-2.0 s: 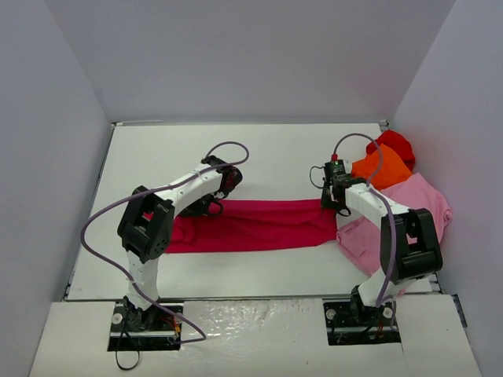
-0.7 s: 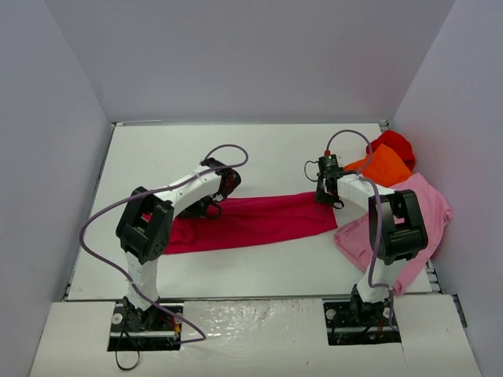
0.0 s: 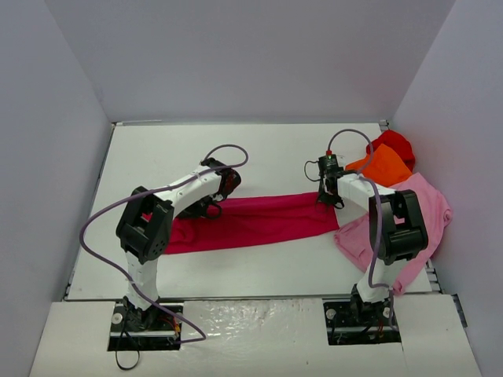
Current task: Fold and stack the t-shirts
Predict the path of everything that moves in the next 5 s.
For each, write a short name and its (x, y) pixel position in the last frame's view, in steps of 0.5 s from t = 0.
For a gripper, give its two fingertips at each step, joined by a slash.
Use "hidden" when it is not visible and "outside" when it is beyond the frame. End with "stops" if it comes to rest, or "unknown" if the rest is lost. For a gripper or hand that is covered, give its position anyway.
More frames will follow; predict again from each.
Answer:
crimson t-shirt: (240, 223) (238, 222) (236, 223) (233, 223) (232, 224) (248, 210) stops
left gripper: (182, 218)/(181, 214) (184, 220)/(182, 217) (168, 219)/(169, 216) (153, 217)/(155, 216) (147, 221)/(150, 221) (162, 225)/(170, 221) (174, 219)/(202, 206) (179, 205)/(204, 194) (186, 203)/(192, 201) (173, 197)/(177, 197) (159, 194)/(165, 193)
right gripper: (317, 203)/(330, 206) (321, 192)/(336, 196) (265, 199)/(275, 201) (209, 205)/(214, 206) (194, 225)/(197, 226) (222, 209)/(226, 210) (226, 207)/(229, 208) (226, 207)/(229, 208) (226, 207)/(229, 208) (224, 209)/(228, 210) (223, 211)/(227, 212)

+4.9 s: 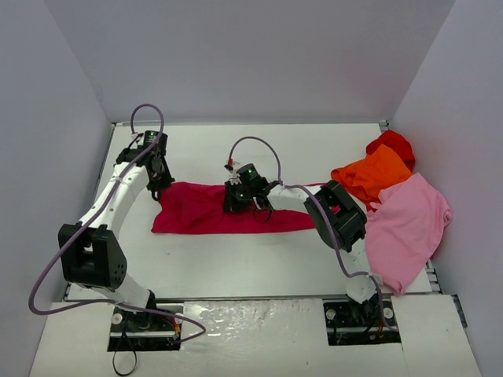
left gripper: (159, 192)/(163, 191) (160, 210)/(177, 205) (163, 227)/(192, 218) (168, 226)/(196, 218) (171, 226)/(197, 219) (170, 229)/(197, 222) stops
right gripper: (223, 211)/(226, 212) (225, 212)/(228, 211) (226, 214)/(228, 211) (222, 221)/(225, 219) (219, 225)/(222, 225) (216, 231)/(218, 213) (216, 233)/(216, 207) (221, 234)/(220, 209) (215, 232)/(216, 206) (216, 230)/(218, 216) (224, 221)/(227, 219)

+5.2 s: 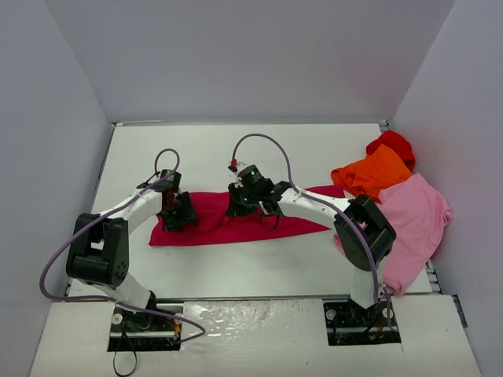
left gripper: (170, 232)/(196, 225) (170, 232)/(196, 226) (170, 234)/(196, 228) (171, 235)/(195, 230) (175, 232)/(199, 226) (170, 229)/(194, 225) (175, 229)/(197, 225) (179, 229)/(200, 225) (184, 229)/(201, 226) (186, 230)/(200, 227) (178, 231)/(202, 226)
right gripper: (227, 215)/(230, 215) (228, 220)/(231, 220) (228, 224)/(231, 224) (228, 227)/(231, 227) (228, 228)/(231, 228) (228, 228)/(231, 228) (229, 228)/(232, 228) stops

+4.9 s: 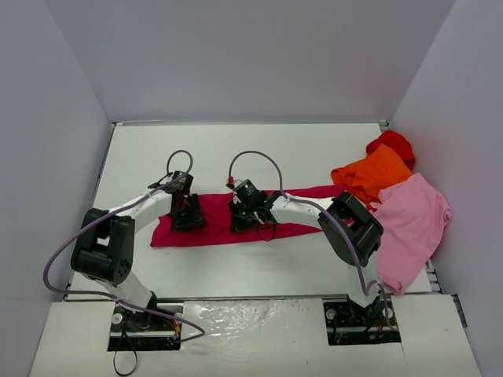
left gripper: (177, 232)/(204, 225) (185, 230)/(198, 227) (189, 229)/(195, 228) (189, 229)/(195, 228) (189, 229)/(195, 229) (186, 229)/(191, 228) (181, 225)/(186, 225) (178, 224)/(183, 224) (174, 224)/(184, 223) (162, 223)/(186, 220) (177, 207)/(194, 205)
right gripper: (231, 231)/(234, 231) (231, 231)/(234, 231) (231, 231)/(234, 231) (231, 231)/(234, 231) (231, 231)/(234, 231) (231, 231)/(234, 231) (230, 231)/(233, 231) (229, 231)/(232, 225) (231, 229)/(232, 203) (236, 226)/(233, 200) (221, 211)/(218, 186)

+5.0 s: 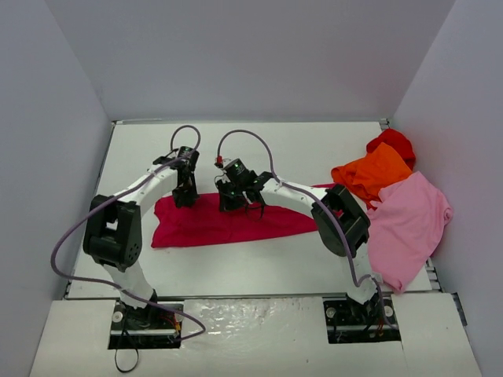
left gripper: (177, 207)/(194, 205) (194, 196)/(199, 196) (191, 197)/(195, 197) (182, 197)/(187, 197) (178, 196)/(183, 196) (178, 195)/(187, 194) (180, 195)/(200, 192) (177, 200)/(198, 199) (169, 211)/(191, 211) (176, 210)/(196, 208) (178, 205)/(197, 202)
right gripper: (221, 211)/(218, 186) (215, 213)/(214, 187) (193, 235)/(189, 209) (189, 232)/(182, 210) (192, 231)/(183, 210) (199, 235)/(189, 215) (210, 244)/(203, 225) (211, 253)/(201, 234) (209, 252)/(198, 232) (210, 254)/(197, 231) (205, 246)/(192, 222)

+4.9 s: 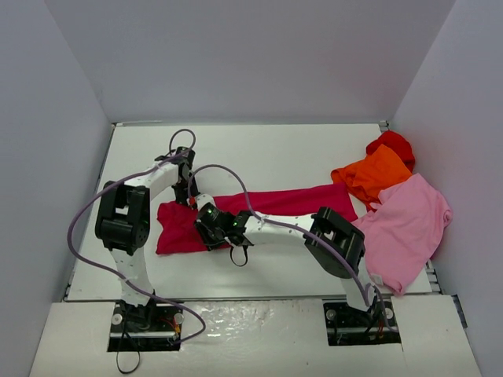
crimson t-shirt: (255, 218) (256, 217) (256, 217) (258, 215) (257, 214) (257, 213) (257, 212) stops
left gripper: (178, 205)/(198, 203) (177, 203)/(195, 201) (182, 201)/(187, 201) (188, 195)/(193, 195) (181, 194)/(193, 194) (171, 191)/(192, 188) (200, 232)/(204, 229) (219, 221)/(224, 219) (196, 221)/(200, 219) (193, 213)/(198, 211) (201, 211)/(206, 210)
right gripper: (208, 249)/(196, 225) (194, 238)/(181, 215) (196, 238)/(184, 217) (202, 245)/(189, 223) (201, 236)/(189, 213) (204, 218)/(194, 191) (279, 203)/(277, 188) (281, 208)/(279, 193) stops

